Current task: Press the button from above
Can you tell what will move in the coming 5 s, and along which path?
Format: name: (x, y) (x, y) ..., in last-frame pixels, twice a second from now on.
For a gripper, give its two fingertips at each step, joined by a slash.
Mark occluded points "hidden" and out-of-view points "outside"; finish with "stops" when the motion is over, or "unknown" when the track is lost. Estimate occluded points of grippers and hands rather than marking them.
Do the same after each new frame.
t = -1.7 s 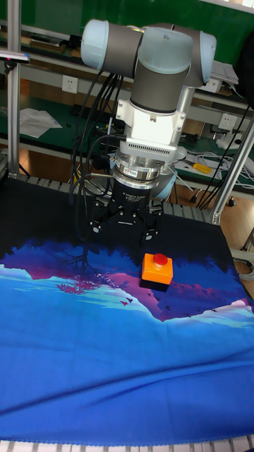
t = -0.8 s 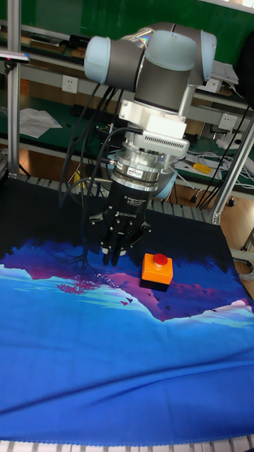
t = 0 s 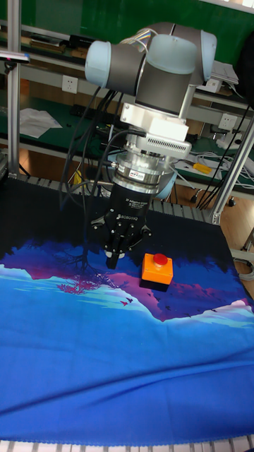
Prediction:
black two-finger gripper: (109, 268)/(113, 269) (111, 269)/(116, 269) (114, 269)/(118, 270) (113, 269)/(117, 270) (111, 267)/(115, 268) (113, 266)/(118, 267) (123, 265)/(127, 266) (135, 266)/(140, 267) (147, 267)/(152, 268) (152, 264)/(156, 264) (155, 259)/(159, 260)

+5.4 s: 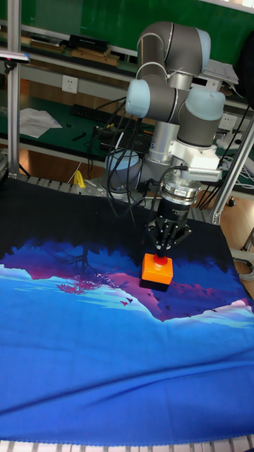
black two-finger gripper: (158, 256)/(162, 257) (159, 257)/(163, 258) (159, 258)/(163, 259) (159, 259)/(163, 260) (159, 260)/(163, 261) (158, 260)/(162, 261) (158, 260)/(162, 260) (158, 256)/(162, 257) (156, 250)/(160, 251) (152, 245)/(156, 245) (143, 243)/(147, 243)

